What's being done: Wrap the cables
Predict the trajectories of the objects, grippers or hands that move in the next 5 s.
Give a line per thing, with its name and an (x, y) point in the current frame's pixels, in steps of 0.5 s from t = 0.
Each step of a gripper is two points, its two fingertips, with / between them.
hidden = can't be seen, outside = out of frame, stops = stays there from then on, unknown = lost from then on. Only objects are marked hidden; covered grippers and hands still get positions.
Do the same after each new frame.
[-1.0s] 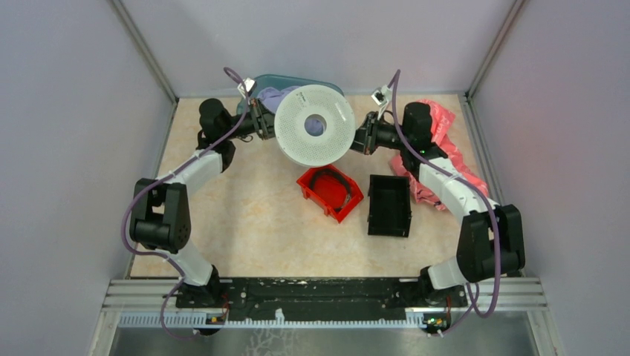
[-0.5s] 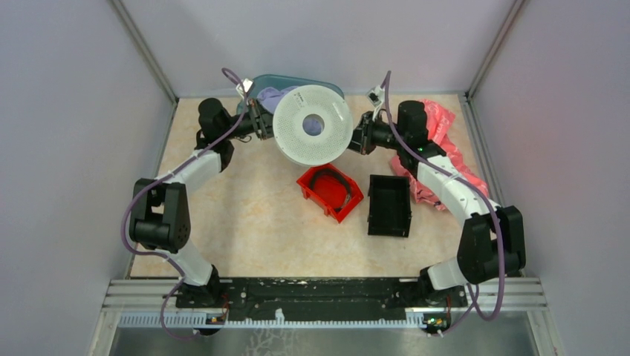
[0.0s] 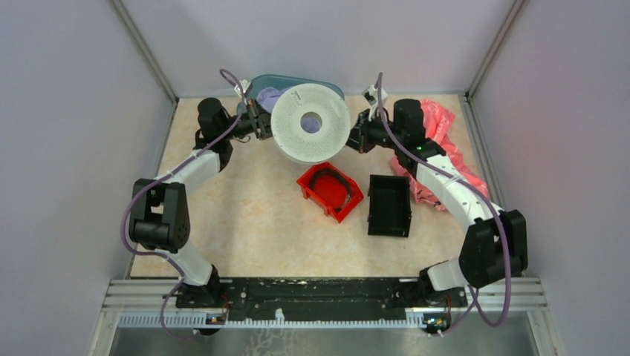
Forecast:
white cable spool: (310, 124) (309, 128) (309, 129) (315, 132) (317, 136) (316, 137) (315, 139) (296, 140) (275, 147) (265, 163) (259, 172)
robot's left gripper: (294, 125)/(294, 125) (293, 130)/(293, 130) (293, 135)/(293, 135) (300, 139)/(300, 139) (301, 139)/(301, 139) (304, 137)/(304, 137) (303, 140)/(303, 140) (286, 146)/(286, 146) (250, 151)/(250, 151) (242, 174)/(242, 174) (243, 179)/(243, 178)
robot's right gripper: (338, 139)/(338, 139) (338, 138)/(338, 138) (341, 144)/(341, 144) (348, 149)/(349, 149) (351, 147)/(360, 146) (350, 138)/(363, 138) (349, 138)/(362, 139) (342, 144)/(353, 143) (342, 144)/(352, 142) (354, 147)/(366, 145) (357, 154)/(369, 151)

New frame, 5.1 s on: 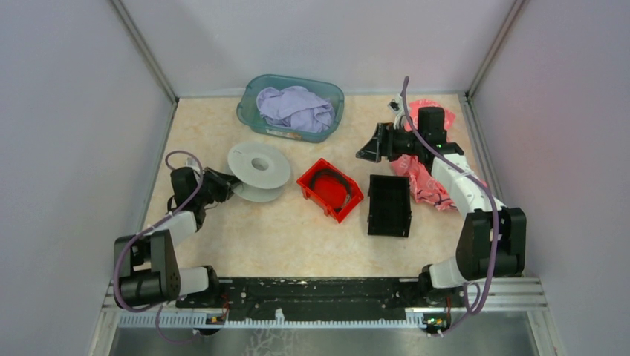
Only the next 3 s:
white cable spool: (259, 172) (262, 175) (264, 179) (278, 172) (282, 168) stops
robot's left gripper: (243, 181)/(244, 178) (249, 192)/(251, 186) (254, 200)/(258, 194) (259, 200)/(264, 192) (251, 197)/(261, 186) (217, 161)/(241, 154) (203, 133)/(232, 140)
robot's right gripper: (357, 154)/(370, 151) (358, 154)/(370, 151) (359, 154)/(372, 150) (360, 153)/(373, 150) (364, 156)/(380, 151) (385, 148)/(413, 142) (392, 152)/(421, 144)

